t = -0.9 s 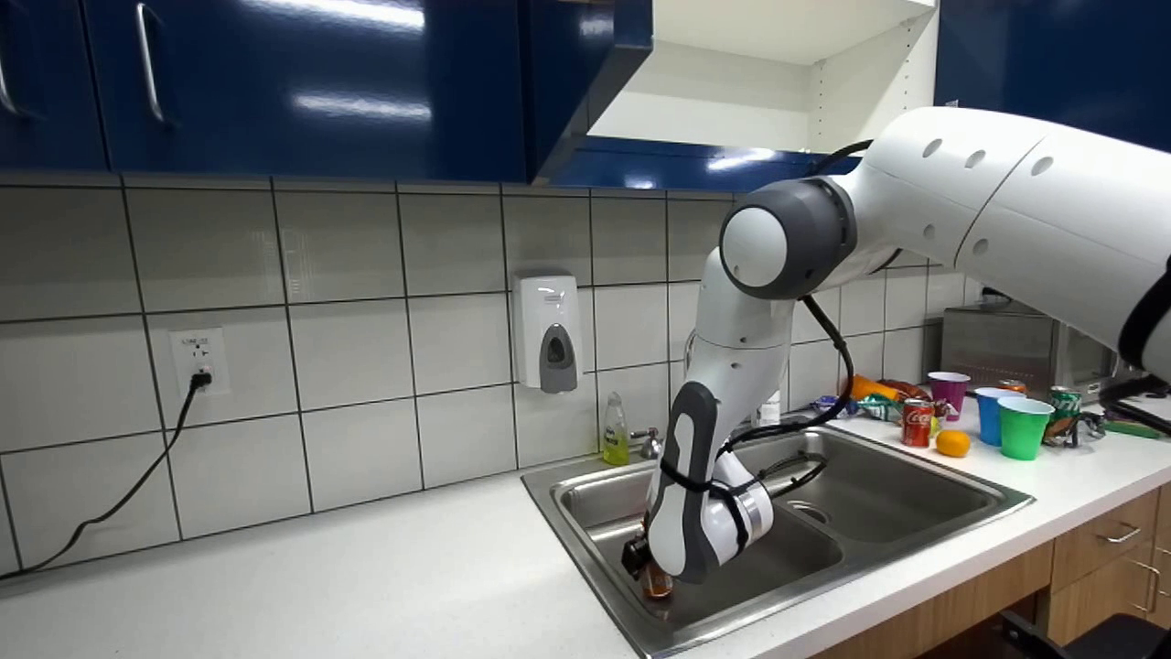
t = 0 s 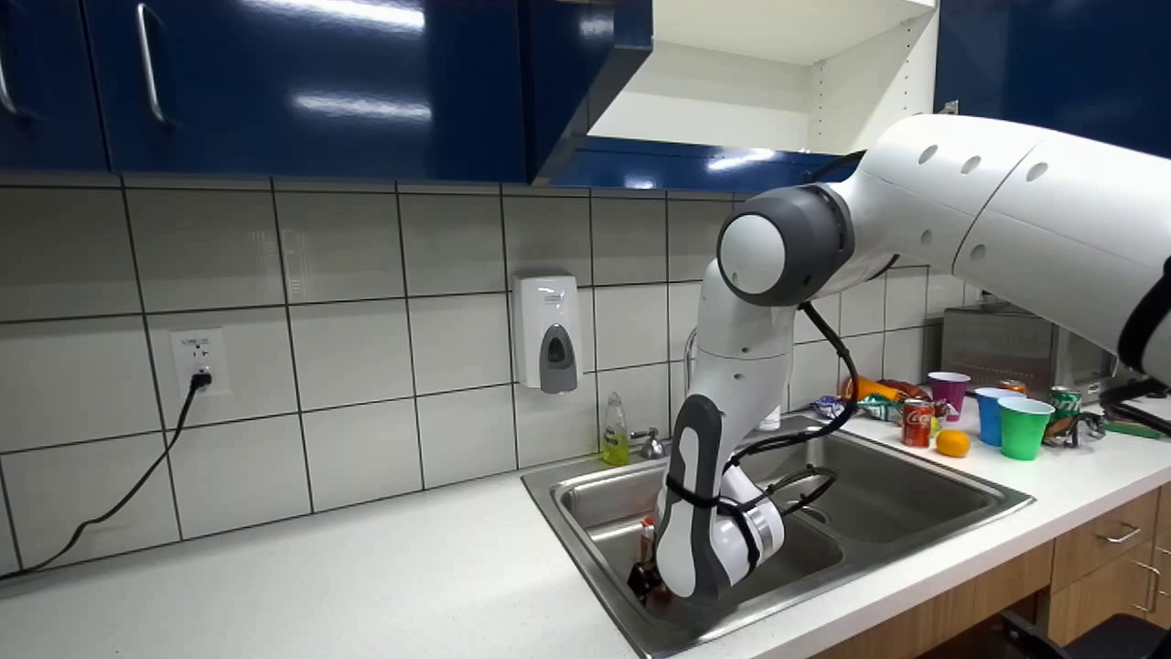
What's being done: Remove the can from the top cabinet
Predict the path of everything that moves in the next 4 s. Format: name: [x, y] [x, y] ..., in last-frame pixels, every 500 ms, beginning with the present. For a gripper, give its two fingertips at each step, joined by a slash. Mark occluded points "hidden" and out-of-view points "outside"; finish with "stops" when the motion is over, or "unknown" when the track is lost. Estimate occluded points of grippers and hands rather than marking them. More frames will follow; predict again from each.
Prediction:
gripper: [678, 577]/[642, 602] [683, 575]/[646, 600] [680, 562]/[643, 587] [686, 556]/[648, 581] [693, 534]/[653, 558] [701, 520]/[659, 543] [706, 509]/[663, 533] stops

